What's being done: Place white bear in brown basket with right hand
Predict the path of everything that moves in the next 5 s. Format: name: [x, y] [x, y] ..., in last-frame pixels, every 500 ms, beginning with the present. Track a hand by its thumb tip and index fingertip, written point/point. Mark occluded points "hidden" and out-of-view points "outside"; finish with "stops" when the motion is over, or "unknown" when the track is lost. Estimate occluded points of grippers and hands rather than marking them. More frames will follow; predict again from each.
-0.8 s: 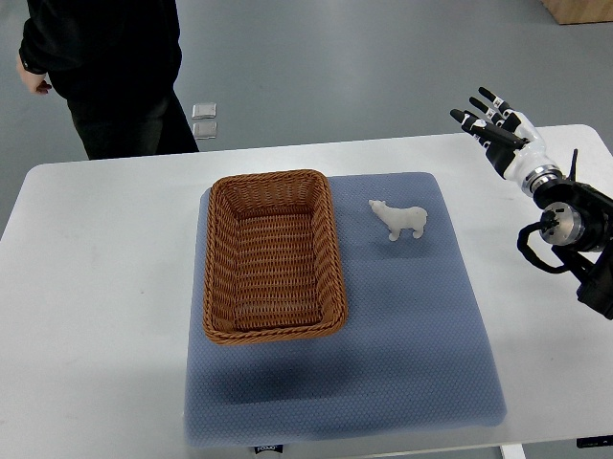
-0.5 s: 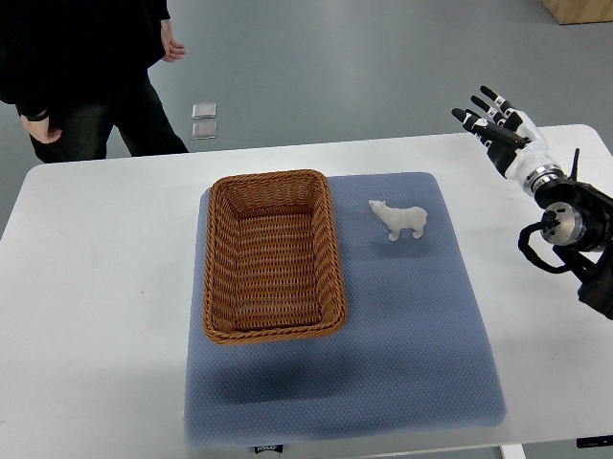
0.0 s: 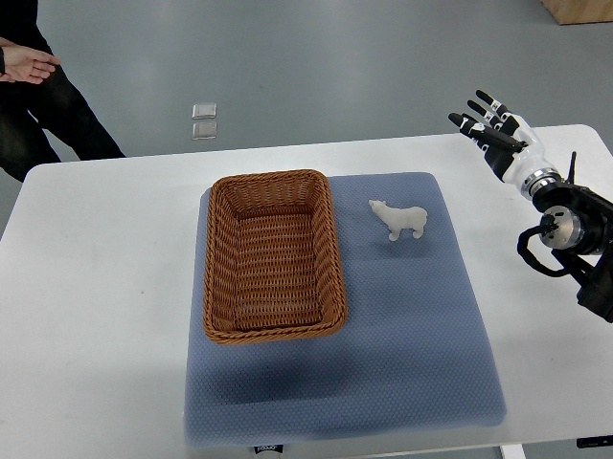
white toy bear: [400, 219] [400, 219] [400, 219] [400, 219] [400, 219] [400, 219] [400, 219] [400, 219] [403, 214] [376, 183] [307, 204]
five-fingered robot hand: [451, 117]/[464, 115] [443, 123]/[454, 121] [441, 137]/[452, 133] [437, 150]/[449, 143] [420, 174]/[427, 150] [407, 239]/[381, 177] [412, 247]/[385, 192] [413, 242]/[392, 202] [415, 229]/[403, 198] [389, 197]/[382, 163] [328, 212]/[307, 183]
human hand on the right: [15, 45]/[59, 61] [1, 33]/[15, 40] outside outside outside outside outside outside outside outside outside

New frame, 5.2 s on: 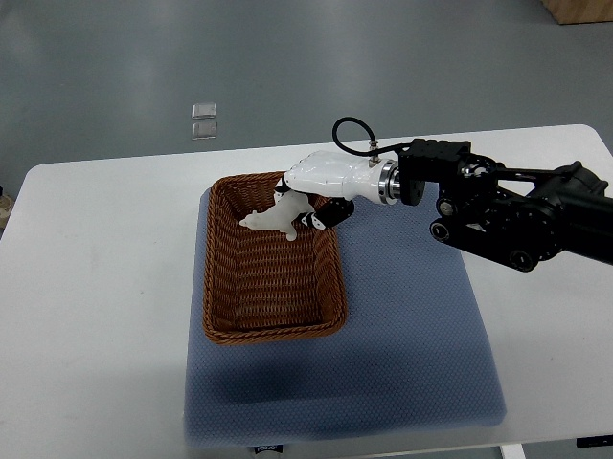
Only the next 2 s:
white toy bear: [280, 215] [283, 245] stops
five-fingered robot hand: [304, 221]/[277, 194] [302, 244]/[267, 219] [327, 225]/[278, 182] [367, 173]/[351, 148] [408, 121]/[424, 113]

